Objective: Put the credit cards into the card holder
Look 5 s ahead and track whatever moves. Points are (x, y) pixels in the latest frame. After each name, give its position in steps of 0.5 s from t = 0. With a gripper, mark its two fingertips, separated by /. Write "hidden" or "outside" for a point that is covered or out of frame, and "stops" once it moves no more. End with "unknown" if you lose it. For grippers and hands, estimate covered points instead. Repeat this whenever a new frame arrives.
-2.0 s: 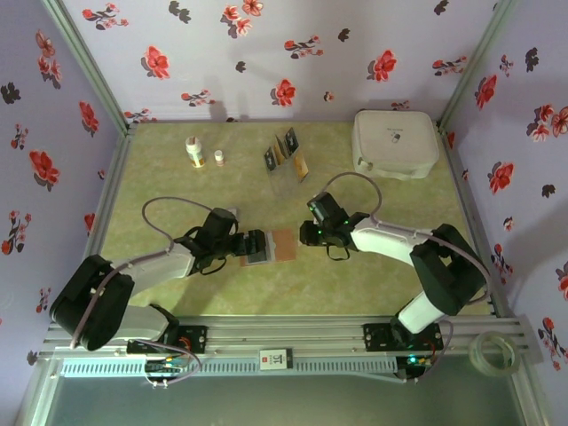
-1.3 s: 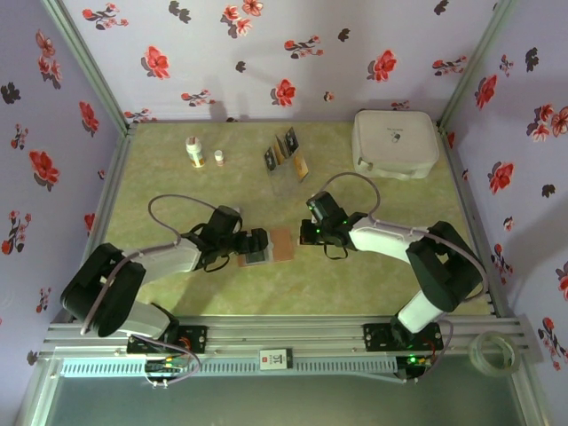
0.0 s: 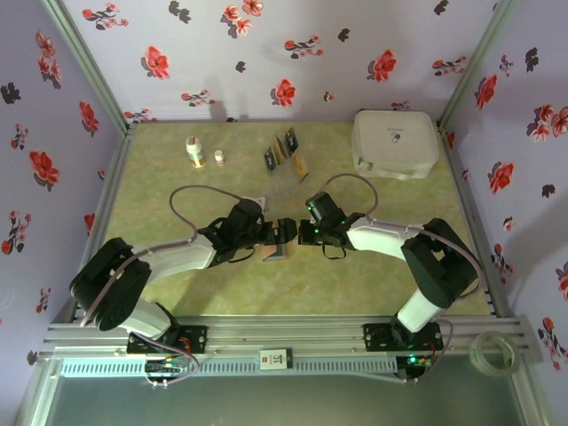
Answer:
robot's left gripper: (270, 230)/(295, 227) (269, 235)/(292, 229) (254, 221)/(280, 213) (215, 224)/(240, 211) (210, 230)/(237, 219) (230, 225)/(258, 221) (240, 232)/(268, 232) stops
robot's right gripper: (302, 234)/(302, 234) (303, 232)/(313, 233) (297, 232)/(303, 233) (255, 242)/(257, 242) (271, 250)/(271, 250) (279, 250)/(279, 250) (279, 251)/(279, 251) (283, 246)/(286, 245) (293, 229)/(304, 228) (295, 232)/(302, 232) (297, 234)/(299, 234)

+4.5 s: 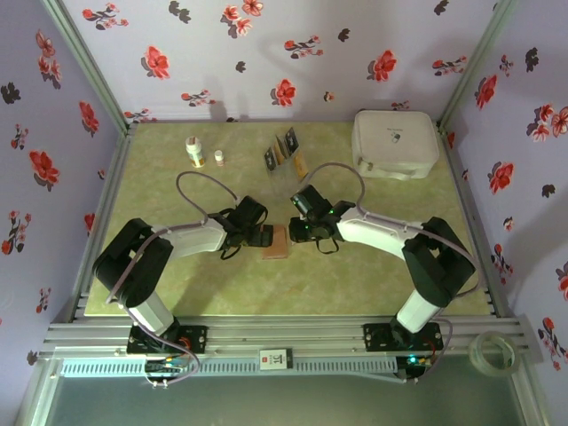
robot's right gripper: (295, 232)/(302, 232) (298, 234)/(299, 234) (292, 233)/(292, 233) (280, 233)/(280, 233) stops

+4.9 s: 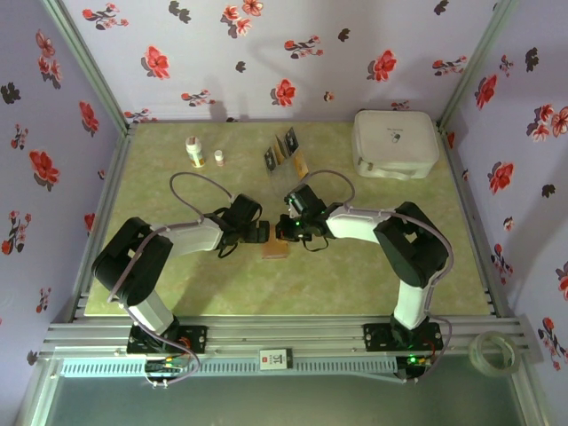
robot's left gripper: (233, 229)/(262, 230) (233, 229)/(262, 230) (233, 229)/(262, 230) (233, 229)/(262, 230) (232, 229)/(262, 229) (230, 228)/(259, 228) (191, 189)/(222, 181) (148, 198)/(181, 188) (144, 212)/(177, 205) (158, 204)/(189, 202) (150, 201)/(182, 196)
robot's right gripper: (278, 235)/(278, 235) (277, 235)/(277, 235) (276, 237)/(276, 237) (276, 239)/(276, 239) (277, 239)/(277, 239) (270, 240)/(283, 237) (271, 220)/(300, 213) (369, 189)/(403, 197) (392, 201)/(423, 211) (401, 193)/(431, 204) (384, 194)/(413, 201)

